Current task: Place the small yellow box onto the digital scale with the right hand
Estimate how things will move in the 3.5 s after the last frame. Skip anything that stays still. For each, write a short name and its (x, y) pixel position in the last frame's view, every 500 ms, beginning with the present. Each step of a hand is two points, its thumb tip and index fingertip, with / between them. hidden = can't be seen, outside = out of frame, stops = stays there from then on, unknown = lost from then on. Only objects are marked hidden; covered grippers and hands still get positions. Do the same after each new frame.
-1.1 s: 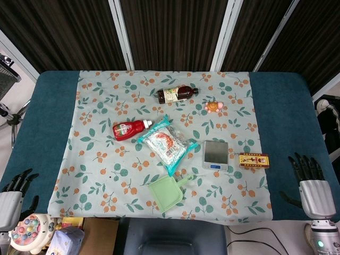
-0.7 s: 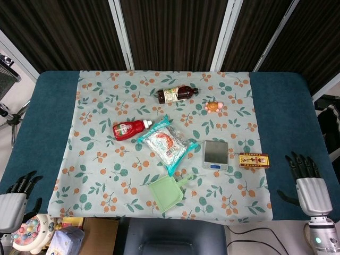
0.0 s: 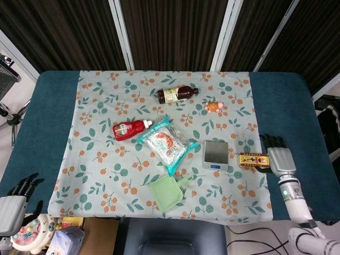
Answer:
small yellow box: (254, 160) (253, 159) (252, 157) (247, 153) (233, 147) (225, 148) stops
right robot hand: (256, 167)/(260, 135) (247, 167)/(250, 139) (244, 166)/(248, 145) (238, 159)/(244, 142) (227, 155)/(231, 135) (226, 159)/(227, 133) (242, 171)/(245, 137) (273, 192)/(282, 157)

